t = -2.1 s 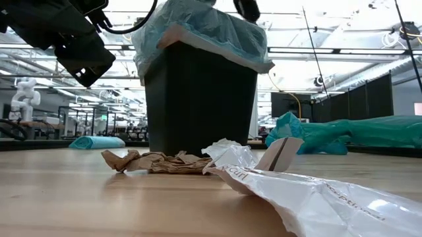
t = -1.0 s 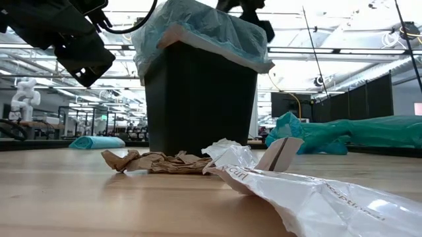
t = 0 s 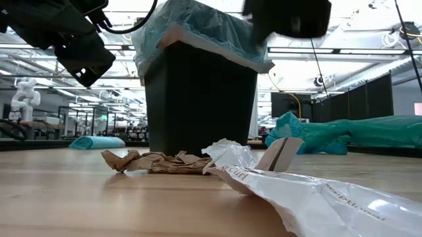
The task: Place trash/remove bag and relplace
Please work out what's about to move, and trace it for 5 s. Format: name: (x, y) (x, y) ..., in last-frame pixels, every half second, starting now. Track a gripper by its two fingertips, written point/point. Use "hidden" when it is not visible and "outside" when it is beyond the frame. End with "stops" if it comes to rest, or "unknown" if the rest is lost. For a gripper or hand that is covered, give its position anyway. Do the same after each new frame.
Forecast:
robot's left gripper: (109, 57)/(89, 30) (109, 57)/(89, 30) (109, 57)/(89, 30) (109, 57)/(89, 30) (109, 57)/(89, 30) (109, 57)/(89, 29) (109, 57)/(89, 29) (110, 55)/(90, 27) (114, 33)/(93, 0) (129, 81)/(108, 64) (155, 168)/(151, 172)
robot's right gripper: (246, 15)/(255, 40) (292, 116)/(270, 119) (286, 165)/(284, 165) outside outside outside/(203, 8) outside/(246, 8) outside outside outside outside

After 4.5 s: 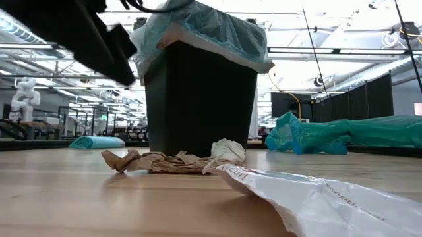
crumpled brown paper: (158, 162) (164, 161) (203, 107) (265, 2) (228, 1) hidden hidden hidden hidden hidden hidden
robot's left gripper: (129, 81)/(108, 64) (155, 168)/(151, 172) (194, 114)/(194, 113) outside outside (186, 31)/(186, 29) (171, 37)/(170, 31) (157, 3)/outside outside outside outside
robot's right gripper: outside outside outside outside outside outside outside outside outside outside/(381, 45) (318, 41)/(269, 103)

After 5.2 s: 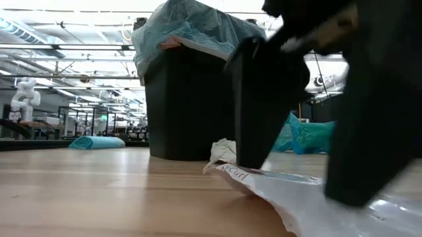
white printed wrapper: (323, 203) (322, 185) (278, 61) hidden hidden hidden hidden hidden hidden hidden hidden
robot's left gripper: outside outside outside (70, 19)/(53, 1) (55, 26)/outside (53, 16)/outside (44, 14)/outside (44, 21)/outside (50, 35)/(21, 3) (53, 35)/(26, 5) (52, 36)/(26, 5)
robot's right gripper: (328, 174)/(250, 163) outside/(296, 235) (256, 77)/(256, 78) outside outside (197, 21)/(203, 25) (194, 19)/(212, 32) (221, 3)/(240, 18) outside (246, 77)/(275, 99) (221, 123)/(241, 131)

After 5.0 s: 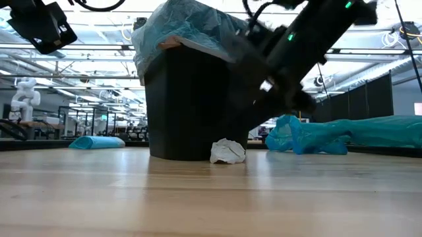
crumpled white paper ball: (228, 151) (229, 153) (239, 77) hidden hidden hidden hidden hidden hidden hidden hidden
robot's left gripper: (52, 36)/(26, 5) (53, 36)/(27, 5) (60, 18)/outside (77, 23)/outside (79, 25)/outside (87, 17)/outside (93, 19)/outside (168, 32)/(179, 7) (174, 34)/(186, 22) (161, 37)/(167, 30) (167, 39)/(176, 34)
robot's right gripper: (222, 119)/(243, 129) (222, 157)/(231, 159) (237, 50)/(237, 50) outside outside/(198, 0) (204, 9)/(218, 21) outside outside outside outside outside

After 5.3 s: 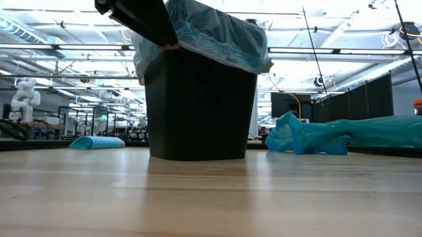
translucent light blue trash bag: (200, 40) (200, 35) (199, 30) (198, 25) (195, 17) (191, 10) hidden (190, 10) (187, 10) (181, 10) (178, 10)
black trash bin: (200, 84) (200, 84) (199, 83) (198, 82) (195, 80) (191, 79) stops
robot's left gripper: (167, 43)/(176, 42) (172, 61)/(178, 61) (182, 14)/(182, 14) outside outside outside outside outside outside outside outside
robot's right gripper: outside outside outside (349, 17)/(352, 26) (317, 24)/(323, 33) (280, 22)/(291, 33) (256, 21)/(269, 33) (248, 14)/(261, 28) outside/(251, 16) (242, 2)/(252, 14) (237, 28)/(244, 37)

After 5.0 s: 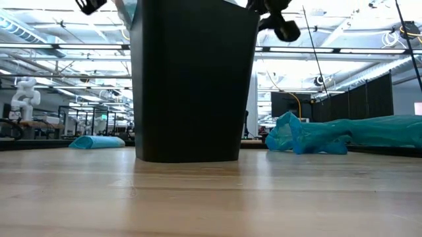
translucent light blue trash bag: (178, 10) (184, 10) (187, 10) (186, 10) (185, 10) (186, 9) (188, 8) stops
robot's left gripper: outside (131, 6)/(131, 6) (140, 16)/(140, 16) (141, 17)/(141, 17) (140, 17)/(140, 17) outside outside outside outside outside outside
robot's right gripper: (237, 28)/(244, 37) (236, 39)/(239, 50) (231, 51)/(232, 62) (224, 33)/(224, 33) outside outside outside outside outside outside outside

